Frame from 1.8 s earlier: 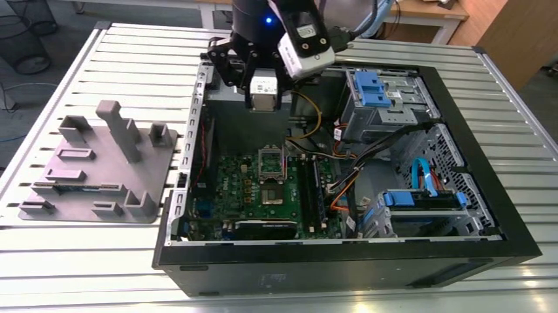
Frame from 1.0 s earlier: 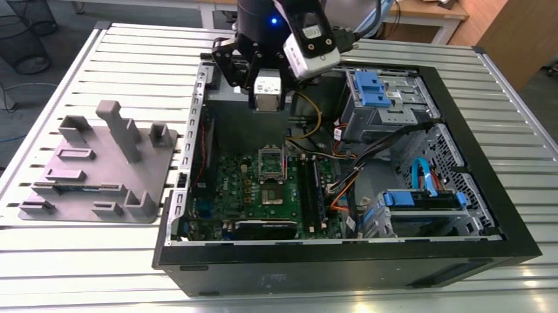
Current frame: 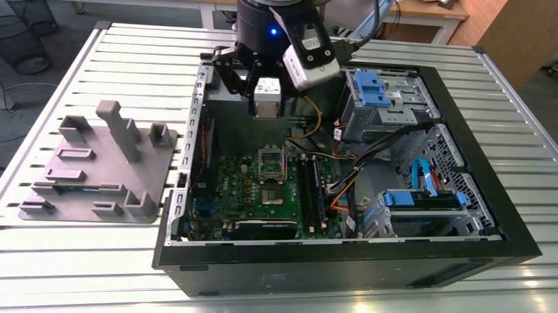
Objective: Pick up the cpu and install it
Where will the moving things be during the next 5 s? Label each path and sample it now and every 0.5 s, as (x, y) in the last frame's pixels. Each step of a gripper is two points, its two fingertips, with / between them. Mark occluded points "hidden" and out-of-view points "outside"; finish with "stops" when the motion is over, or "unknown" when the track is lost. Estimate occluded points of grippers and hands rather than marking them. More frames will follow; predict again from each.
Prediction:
square silver CPU chip: (267, 110) (266, 115) (266, 121) (266, 127) (266, 133) (266, 139) (266, 140) stops
gripper: (281, 116)/(256, 116) (281, 121)/(256, 121) (281, 128)/(256, 127) (281, 134)/(256, 134) (280, 140)/(256, 140) (280, 145)/(256, 145) (280, 147)/(256, 147) stops

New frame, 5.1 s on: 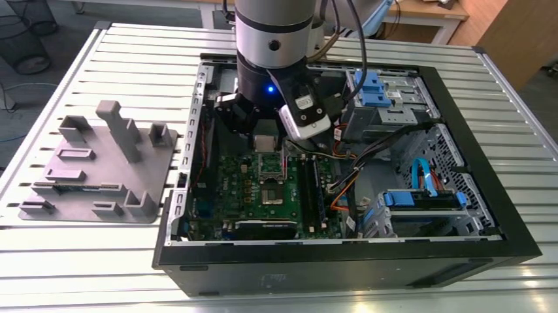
square silver CPU chip: (265, 143) (265, 145) (265, 147) (265, 148) (265, 150) (265, 153) (265, 157) (266, 161) (266, 164) (266, 169) (266, 171)
gripper: (279, 150)/(256, 150) (279, 150)/(256, 150) (279, 150)/(256, 150) (279, 152)/(256, 152) (279, 156)/(256, 156) (279, 159)/(256, 159) (279, 162)/(256, 162) (279, 166)/(257, 166) (280, 171)/(258, 171) (280, 175)/(258, 175) (280, 178)/(258, 178)

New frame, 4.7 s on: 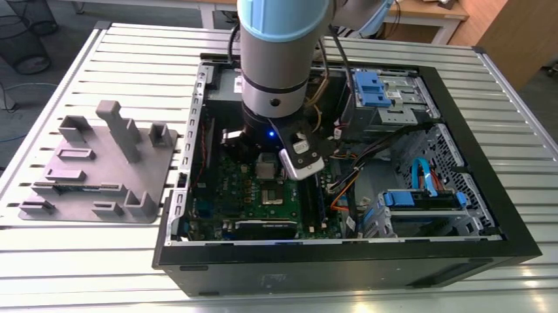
square silver CPU chip: (266, 170) (265, 171) (265, 172) (265, 176) (266, 180) (268, 184) (270, 187) stops
gripper: (280, 176)/(258, 176) (280, 179)/(258, 179) (280, 179)/(258, 179) (280, 181)/(258, 182) (281, 186)/(259, 187) (284, 190)/(263, 190) (285, 194)/(264, 194) stops

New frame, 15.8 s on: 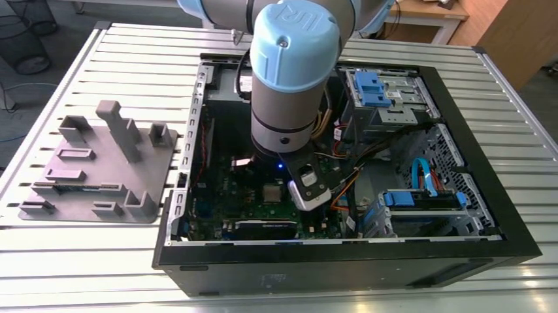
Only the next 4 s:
gripper: (288, 198)/(263, 199) (288, 198)/(263, 198) (288, 198)/(264, 198) (283, 198)/(268, 199) (282, 198)/(270, 199) (276, 198)/(275, 198) stops

